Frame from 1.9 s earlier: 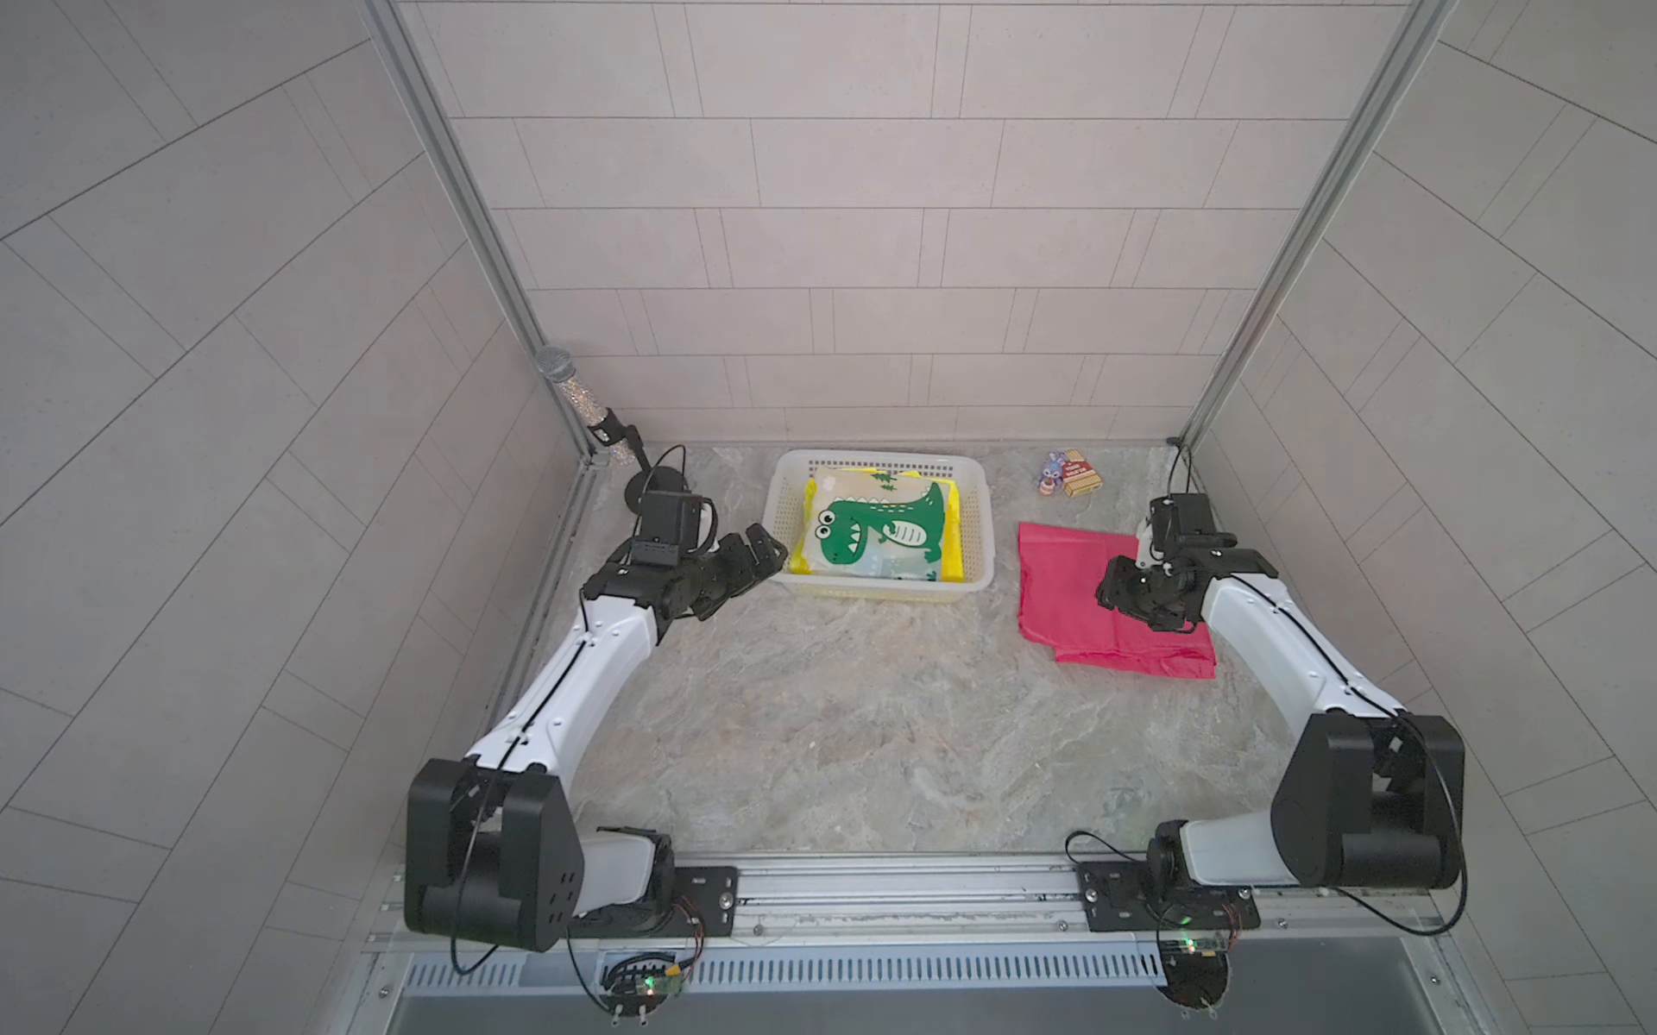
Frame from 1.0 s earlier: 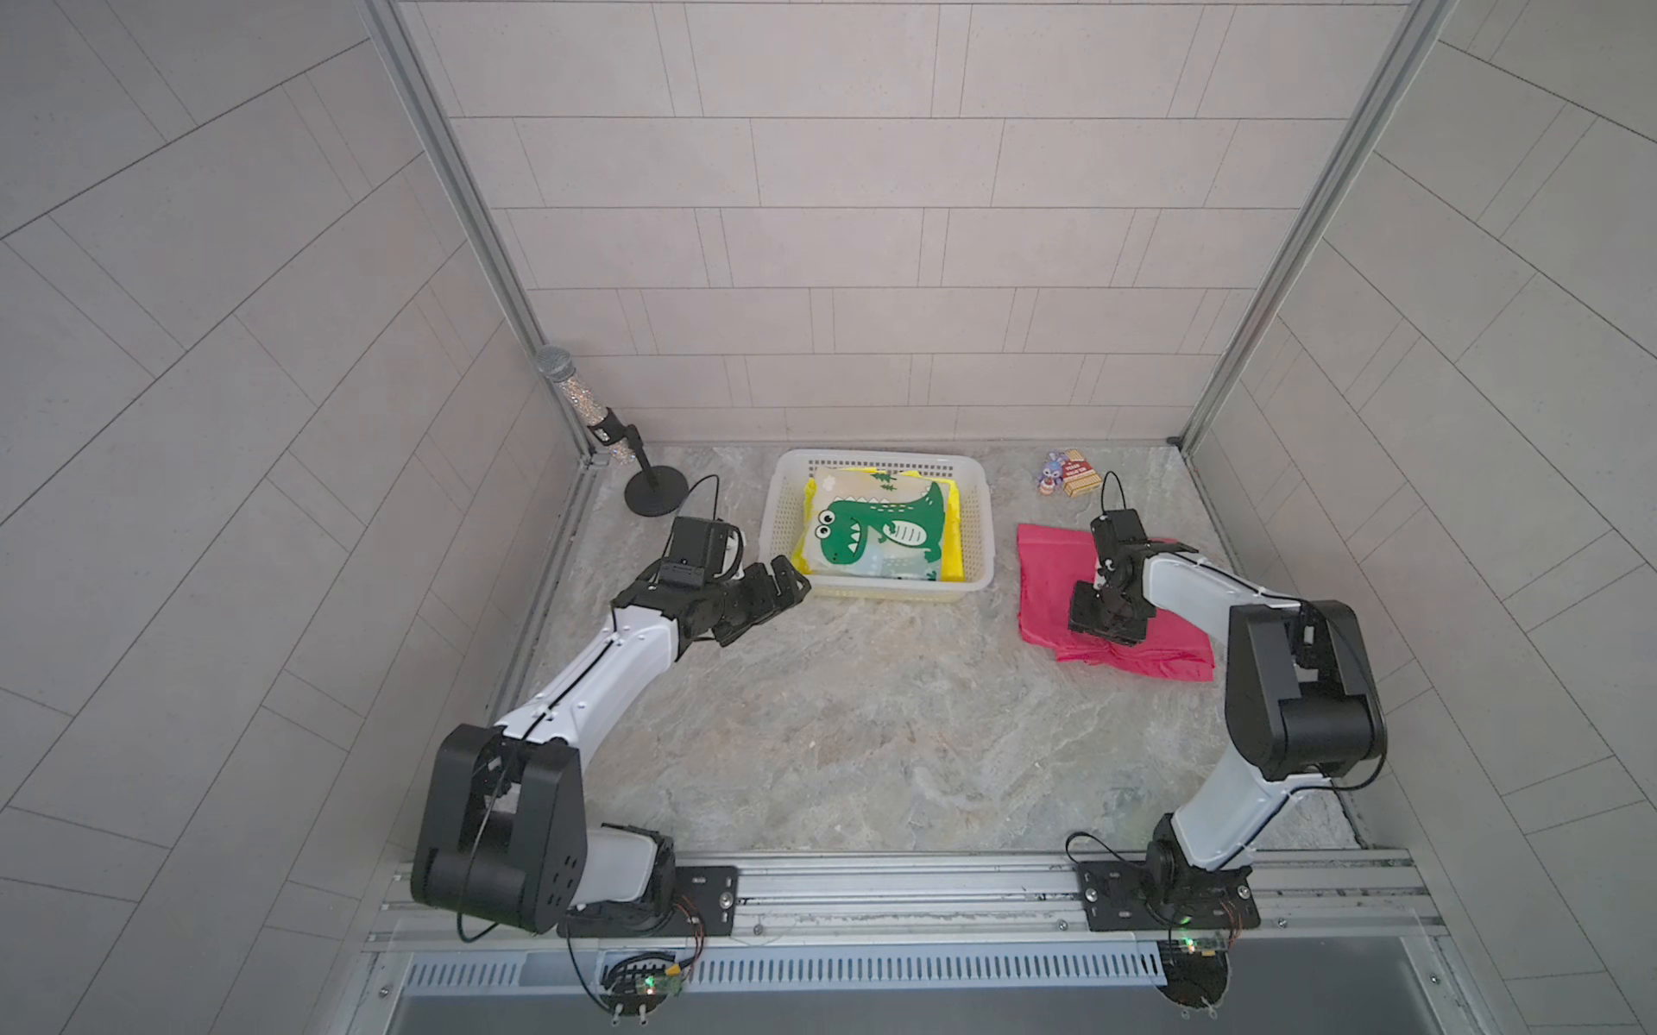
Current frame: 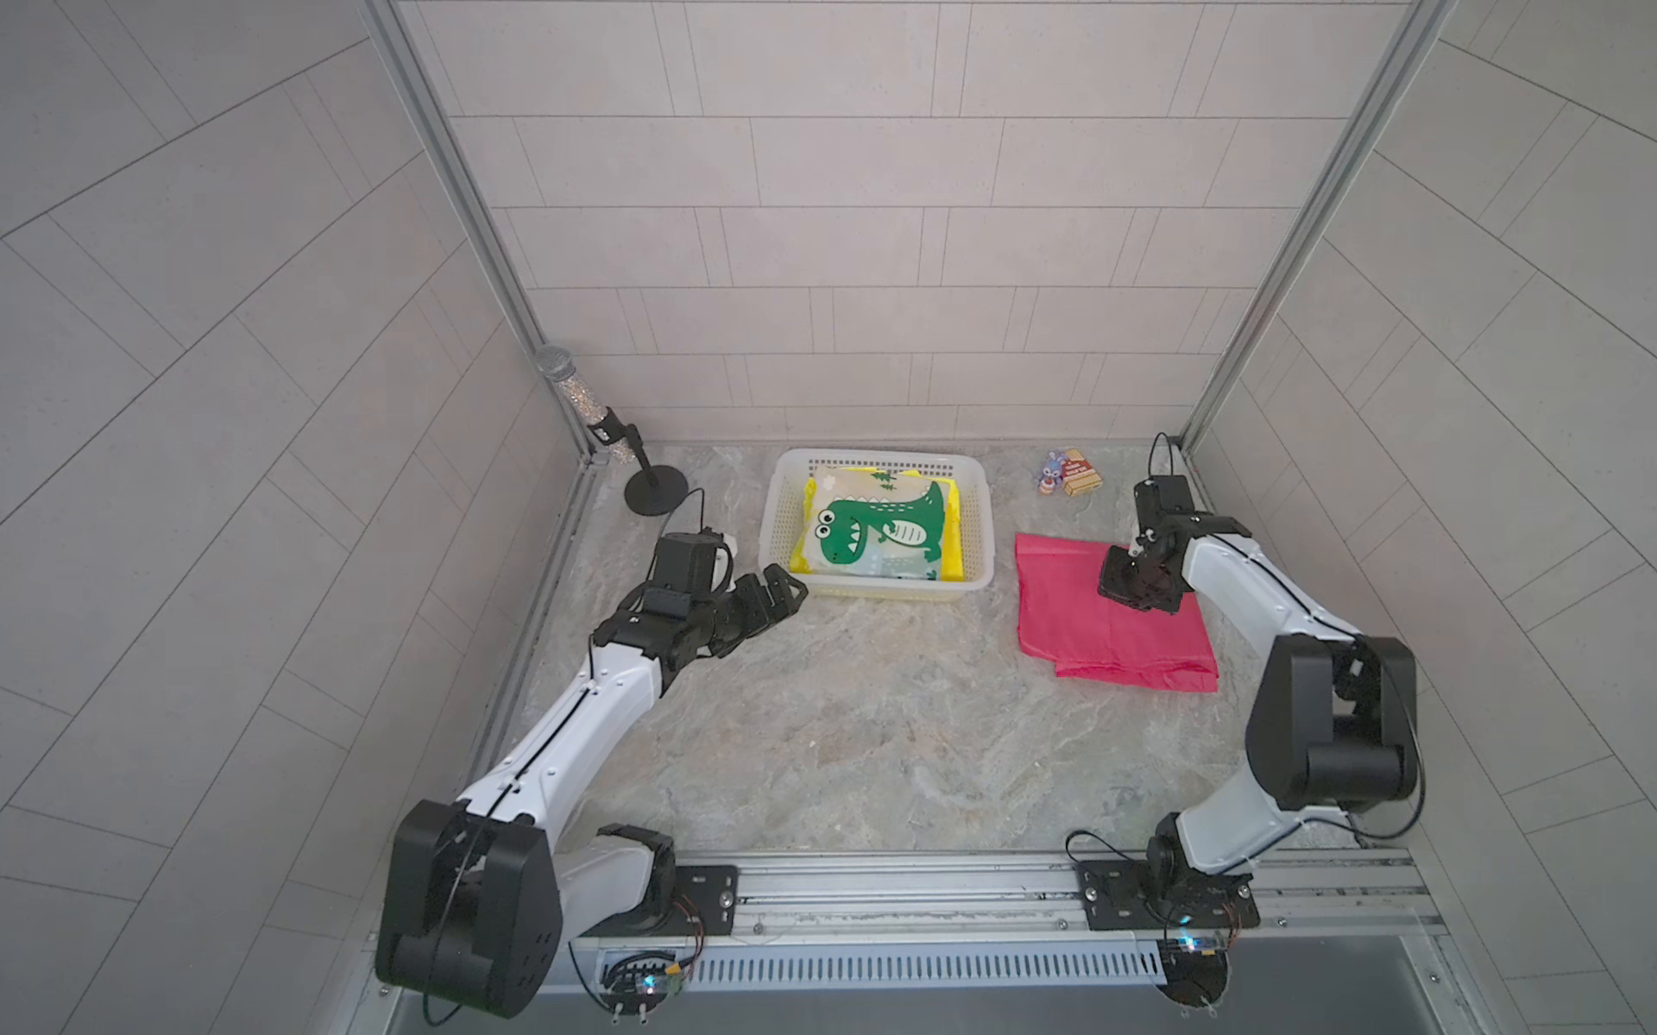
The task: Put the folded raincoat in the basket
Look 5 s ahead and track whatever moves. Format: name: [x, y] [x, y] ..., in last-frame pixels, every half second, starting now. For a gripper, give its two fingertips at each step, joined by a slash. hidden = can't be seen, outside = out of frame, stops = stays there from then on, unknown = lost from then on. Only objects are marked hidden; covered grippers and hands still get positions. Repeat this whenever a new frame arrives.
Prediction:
pink folded raincoat: [1111, 613] [1108, 616] [1080, 665] [1080, 670] [1080, 670] [1043, 691] [955, 704] [948, 701] [948, 701] [945, 701] [929, 709]
left gripper: [805, 595]/[777, 567] [813, 600]/[784, 572] [816, 603]/[787, 574] [813, 613]/[782, 585] [810, 624]/[779, 598] [810, 629]/[779, 605] [826, 642]/[792, 618] [844, 696]/[816, 670] [870, 719]/[844, 691] [886, 706]/[857, 681] [870, 730]/[860, 712]
right gripper: [1100, 590]/[1113, 554] [1082, 613]/[1090, 580] [1054, 665]/[1059, 626] [1043, 681]/[1049, 639] [1054, 644]/[1056, 608] [1020, 670]/[1023, 634] [940, 683]/[942, 644] [961, 649]/[968, 613] [1012, 631]/[1030, 595] [986, 665]/[1002, 629] [971, 675]/[981, 655]

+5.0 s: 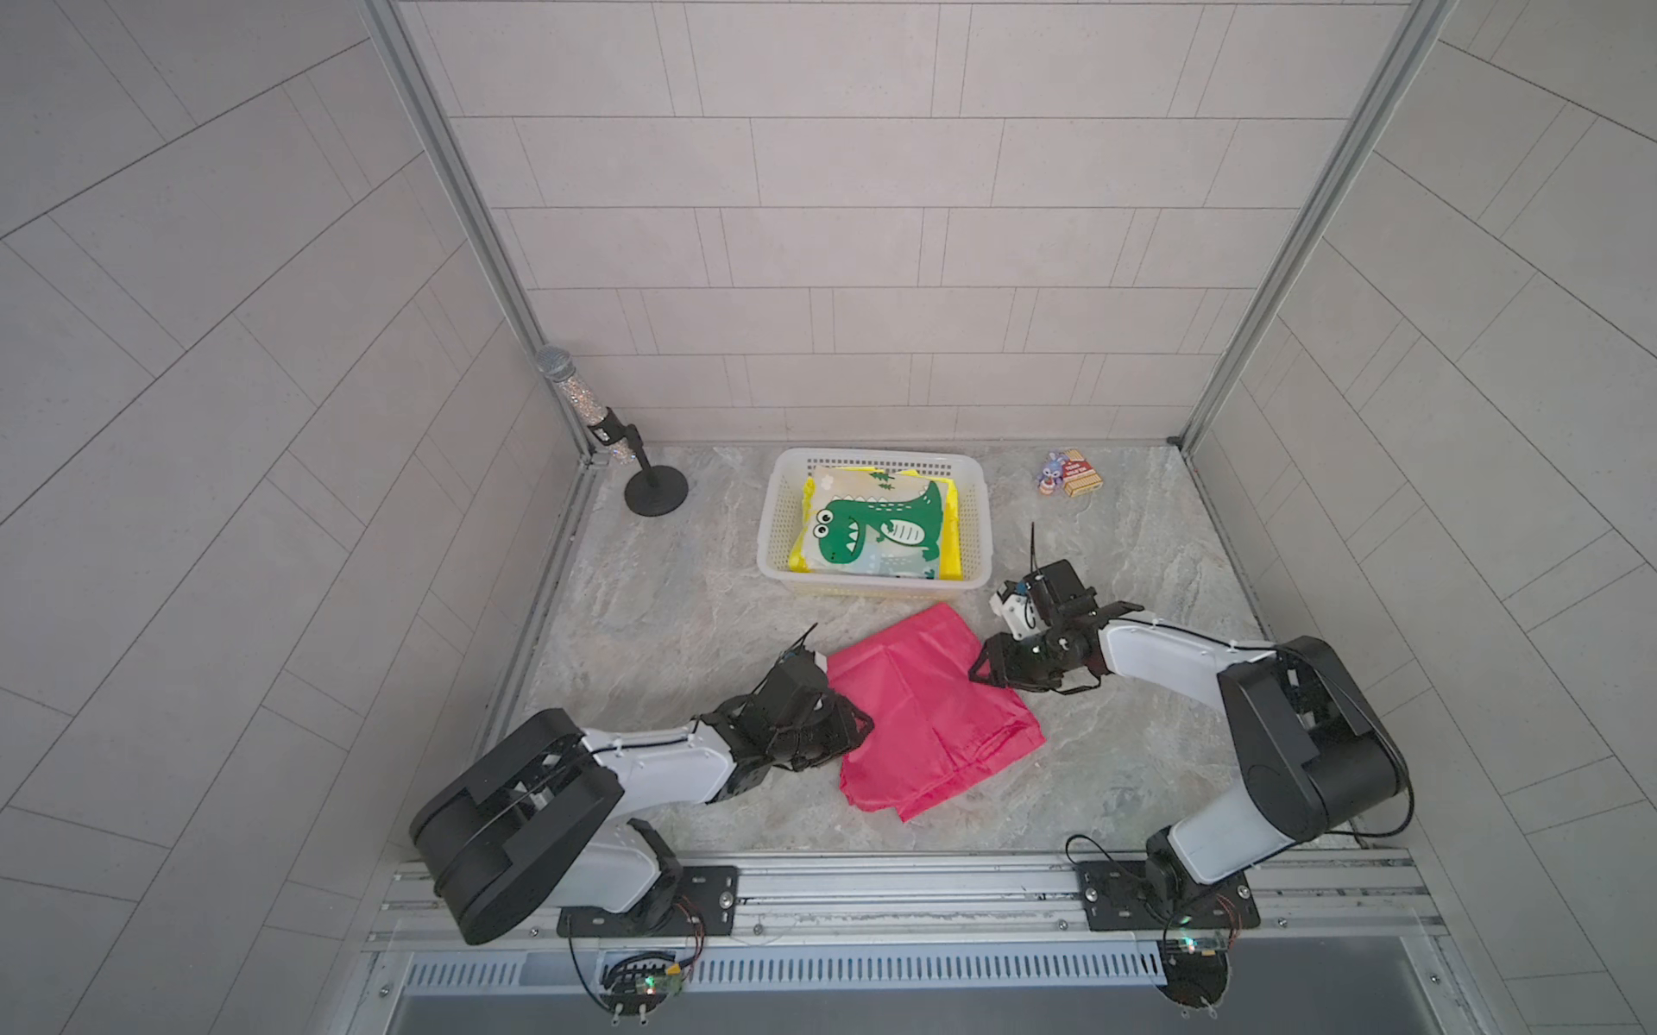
pink folded raincoat: [929, 709] [917, 706] [904, 637] [886, 538] [873, 516] stops
left gripper: [870, 730]/[860, 712] [857, 725]/[849, 712] [845, 653]/[837, 640] [826, 546]/[818, 536] [824, 513]/[818, 501] [830, 501]/[818, 478] [829, 477]/[811, 446] [823, 427]/[805, 396] [840, 433]/[817, 405] [856, 452]/[833, 428] [852, 453]/[831, 422]
right gripper: [971, 675]/[981, 655] [963, 675]/[971, 665] [963, 612]/[971, 602] [945, 520]/[953, 510] [935, 514]/[943, 502] [935, 509]/[950, 491] [942, 482]/[965, 460] [961, 424]/[981, 406] [894, 448]/[912, 428] [908, 496]/[923, 475] [916, 463]/[939, 445]

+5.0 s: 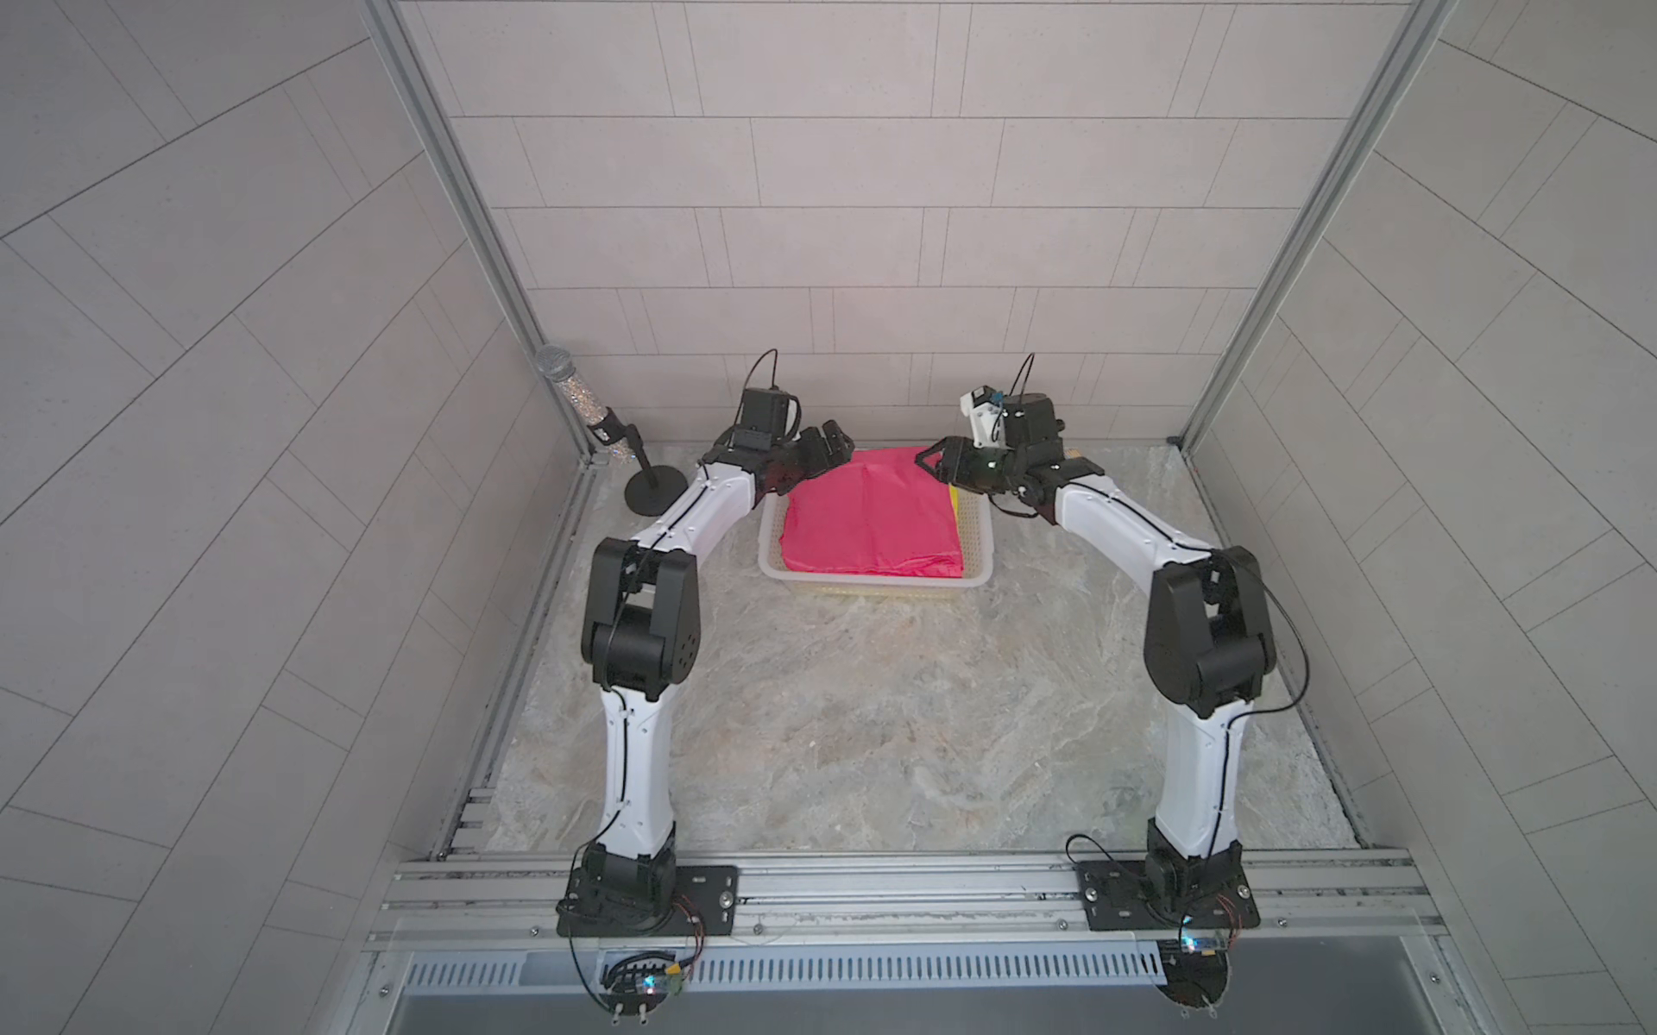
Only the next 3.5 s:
left gripper: [852, 453]/[831, 422] [787, 492]/[774, 450] [704, 598]/[689, 556] [709, 616]/[698, 577] [721, 618]/[710, 580] stops
right gripper: [916, 461]/[940, 442] [999, 523]/[986, 481] [1080, 603]/[1085, 564] [1073, 614]/[1078, 575] stops

